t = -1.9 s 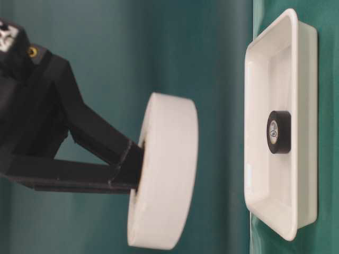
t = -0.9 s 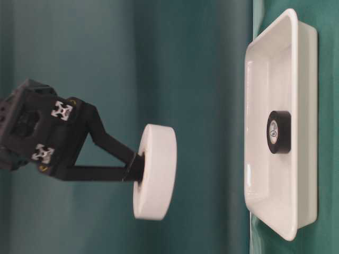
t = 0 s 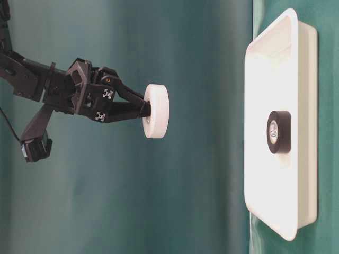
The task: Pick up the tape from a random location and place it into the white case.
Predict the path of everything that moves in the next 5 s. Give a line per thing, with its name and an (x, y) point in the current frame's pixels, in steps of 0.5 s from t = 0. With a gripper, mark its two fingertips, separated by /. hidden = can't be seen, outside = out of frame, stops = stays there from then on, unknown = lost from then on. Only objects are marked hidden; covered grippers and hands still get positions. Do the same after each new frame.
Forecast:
white tape roll: (156, 111) (160, 88) (160, 75) (162, 73) (205, 74) (252, 75) (270, 76) (278, 76) (283, 75) stops
right gripper: (160, 111)/(159, 110) (164, 88)/(163, 87) (164, 75)/(163, 75) (166, 73)/(164, 72) (209, 74)/(207, 74) (257, 75)/(254, 75) (269, 76)/(267, 75) (268, 78)/(267, 77) (243, 79)/(242, 78) (191, 71)/(190, 71) (165, 69)/(164, 68)

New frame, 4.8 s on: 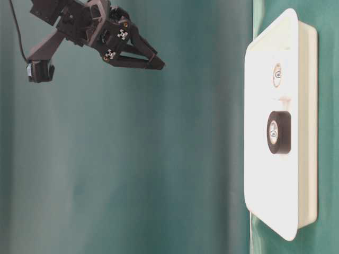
right gripper: (165, 66)/(164, 66) (165, 72)/(164, 71) (173, 83)/(172, 81) (158, 72)/(158, 65) (138, 56)/(138, 43) (117, 40)/(118, 20) outside outside outside outside outside

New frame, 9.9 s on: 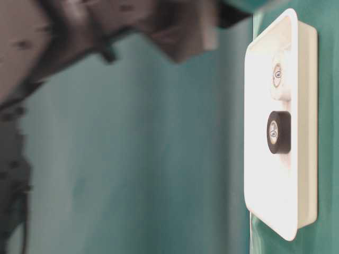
yellow tape roll: hidden hidden hidden hidden hidden hidden hidden hidden hidden (139, 0) (126, 0)

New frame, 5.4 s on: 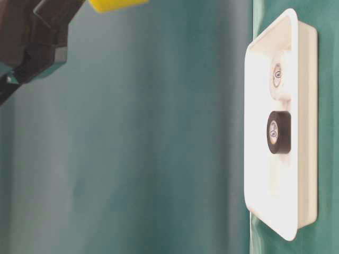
yellow tape roll: (115, 0) (140, 24) (151, 83) (151, 123) (152, 156) (160, 160) (169, 164) (208, 169) (265, 175) (279, 176) (286, 176)
left gripper: outside (149, 25)/(150, 36) (155, 84)/(155, 89) (155, 124)/(155, 128) (155, 156)/(155, 159) (164, 161)/(163, 163) (173, 165)/(172, 167) (211, 170)/(210, 172) (268, 176)/(265, 177) (274, 175)/(271, 175) (269, 172)/(267, 172)

